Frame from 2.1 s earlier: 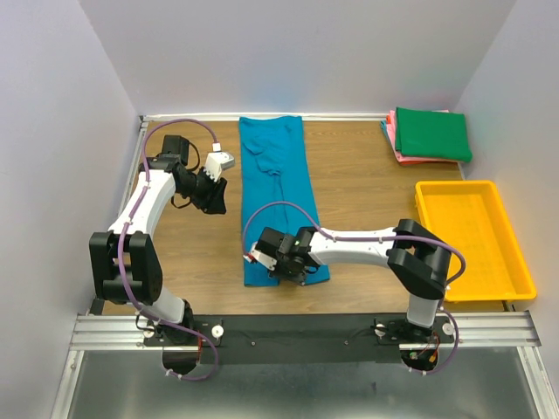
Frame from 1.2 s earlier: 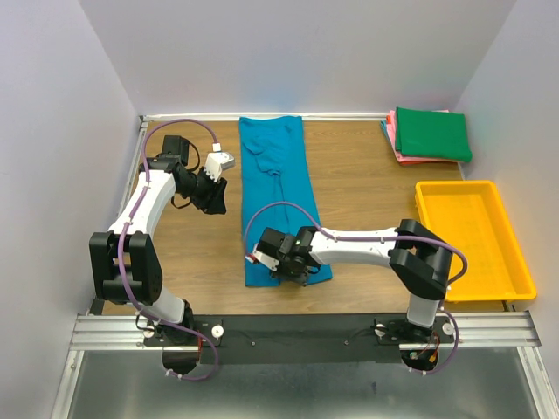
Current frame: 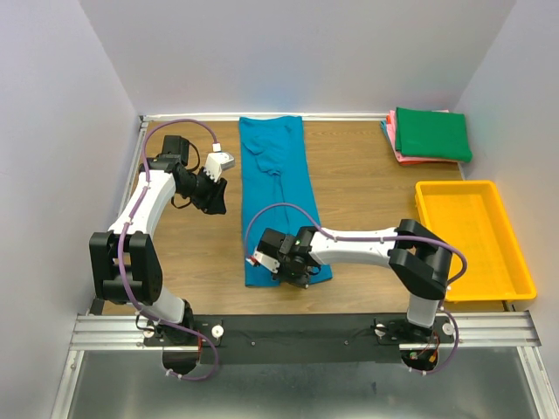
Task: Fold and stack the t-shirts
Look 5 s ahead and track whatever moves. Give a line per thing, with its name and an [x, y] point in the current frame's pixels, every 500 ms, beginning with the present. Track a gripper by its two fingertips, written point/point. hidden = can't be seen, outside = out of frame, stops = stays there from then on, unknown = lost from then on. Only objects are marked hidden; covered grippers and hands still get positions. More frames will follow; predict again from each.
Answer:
robot's left gripper: [220, 205]/[226, 211] [220, 205]/[226, 211] [220, 205]/[226, 211] [220, 205]/[226, 211] [220, 205]/[226, 211] [220, 205]/[226, 211] [216, 205]/[224, 216] [235, 231]/[231, 252] [272, 246]/[272, 249] [272, 206]/[272, 206] [269, 209]/[272, 210]
robot's right gripper: [301, 285]/[301, 285] [294, 280]/[294, 279] [298, 287]/[299, 281] [300, 284]/[300, 284] [299, 280]/[299, 280] [289, 279]/[289, 279] [288, 284]/[291, 274] [328, 271]/[327, 259] [314, 266]/[315, 262] [317, 238]/[319, 236] [312, 238]/[314, 237]

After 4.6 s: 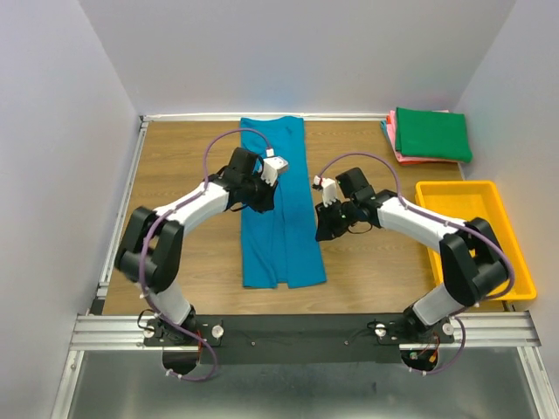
robot's left gripper: [273, 206]/[273, 207] [270, 209]/[273, 211] [272, 210]/[273, 210] [273, 208]/[273, 208] [277, 207]/[280, 209] [233, 124]/[258, 146] [258, 235]/[248, 262] [259, 278]/[246, 290] [255, 278]/[242, 288] [256, 275]/[256, 275] [261, 265]/[261, 265]
robot's right gripper: [316, 238]/[318, 237] [311, 238]/[314, 237] [311, 237]/[313, 236] [311, 239]/[313, 237] [311, 240]/[314, 238] [314, 213]/[325, 188] [317, 258]/[312, 235] [325, 285]/[319, 274] [324, 286]/[319, 279] [318, 279]/[318, 279] [311, 273]/[311, 273]

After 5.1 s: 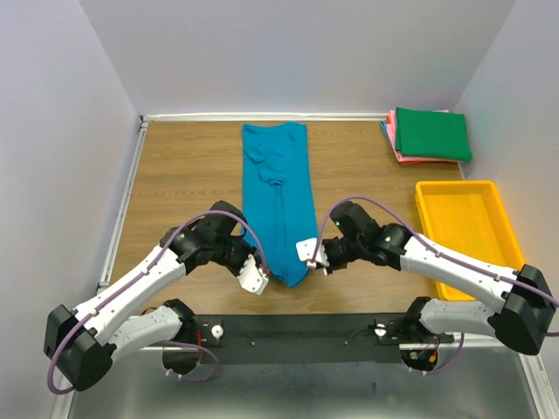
teal t-shirt: [278, 203] [277, 192] [277, 182] [276, 180] [276, 178] [276, 178] [276, 178] [273, 179] stops
robot's left gripper: [260, 259]/[260, 259] [254, 218]/[254, 218] [252, 193]/[252, 193] [252, 180]/[252, 180] [250, 162]/[250, 174] [249, 168]/[254, 177] [273, 218]/[278, 223] [258, 224]/[262, 224] [243, 194]/[247, 204] [229, 221]/[228, 235] [232, 226]/[229, 239]
robot's right gripper: [312, 265]/[312, 265] [309, 220]/[309, 220] [304, 193]/[304, 193] [301, 179]/[301, 179] [302, 183]/[300, 169] [296, 175]/[300, 167] [284, 217]/[288, 219] [295, 226]/[299, 229] [303, 199]/[306, 195] [303, 237]/[305, 227] [299, 239]/[300, 228]

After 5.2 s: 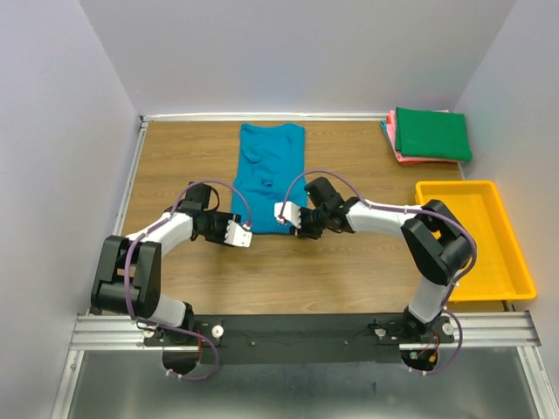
teal t-shirt: [270, 180] [271, 184] [273, 188] [279, 219] [276, 226] [274, 225] [271, 242] [271, 251] stops
robot's left gripper: [234, 223]/[231, 236] [234, 219]/[234, 219] [236, 198]/[236, 198] [234, 223]/[234, 223] [234, 205]/[234, 205] [239, 196]/[239, 196] [238, 219]/[238, 224] [258, 192]/[258, 207] [271, 212]/[270, 223] [273, 221]/[273, 221] [272, 215]/[272, 215]
robot's right gripper: [298, 235]/[298, 228] [302, 227]/[302, 227] [311, 196]/[311, 196] [320, 215]/[320, 215] [310, 195]/[310, 195] [305, 199]/[305, 199] [309, 231]/[310, 222] [294, 193]/[295, 192] [279, 210]/[280, 210] [279, 220]/[279, 220] [280, 225]/[280, 225]

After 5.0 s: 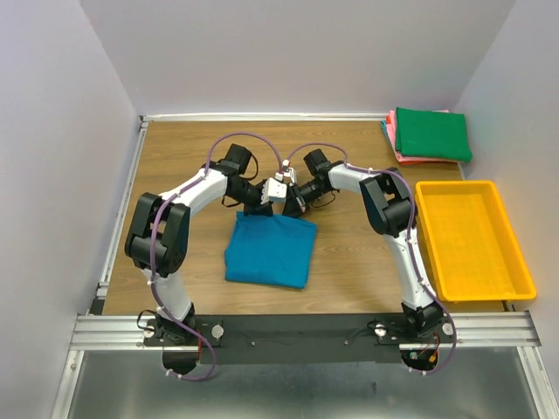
teal t-shirt: [271, 251] [267, 245] [265, 243] [263, 241] [261, 239] [261, 237] [260, 236] [261, 231] [265, 214] stops
robot's left gripper: [272, 215]/[272, 215] [266, 210]/[266, 210] [262, 206]/[262, 206] [262, 204]/[262, 204] [259, 204]/[259, 204] [237, 174]/[240, 184] [233, 191]/[237, 200] [235, 198]/[235, 198] [231, 178]/[235, 181] [243, 204]/[250, 212] [250, 231]/[254, 231]
robot's right gripper: [280, 225]/[280, 225] [280, 225]/[280, 225] [280, 225]/[280, 225] [280, 225]/[280, 225] [287, 210]/[293, 207] [310, 187]/[318, 184] [296, 207]/[302, 204] [300, 209]/[300, 209] [295, 187]/[305, 181] [274, 205]/[283, 202] [281, 233]/[289, 238]

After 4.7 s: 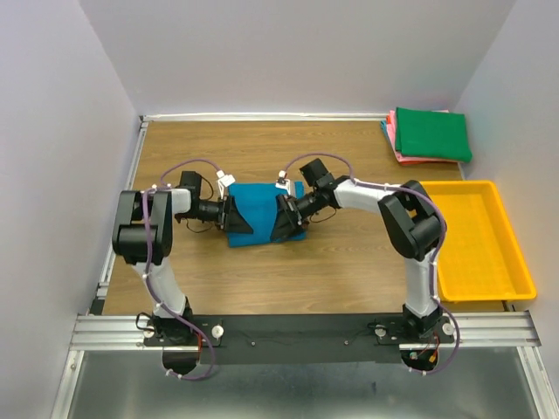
teal t-shirt: [265, 214] [267, 213] [270, 212] [268, 210] [268, 205] [273, 201] stops
robot's left gripper: [249, 229]/[254, 231] [247, 222]/[253, 226] [248, 206]/[257, 210] [242, 193]/[251, 195] [239, 180]/[249, 181] [215, 148]/[232, 155] [282, 164]/[292, 191] [309, 216]/[310, 229] [308, 218]/[308, 218] [313, 204]/[313, 204] [315, 199]/[315, 199]
robot's right gripper: [271, 238]/[280, 239] [282, 230]/[290, 234] [276, 202]/[285, 203] [281, 188]/[289, 191] [279, 181]/[286, 183] [288, 166]/[298, 165] [318, 159]/[335, 164] [325, 177]/[343, 186] [318, 192]/[330, 204] [304, 190]/[312, 203] [300, 185]/[304, 193]

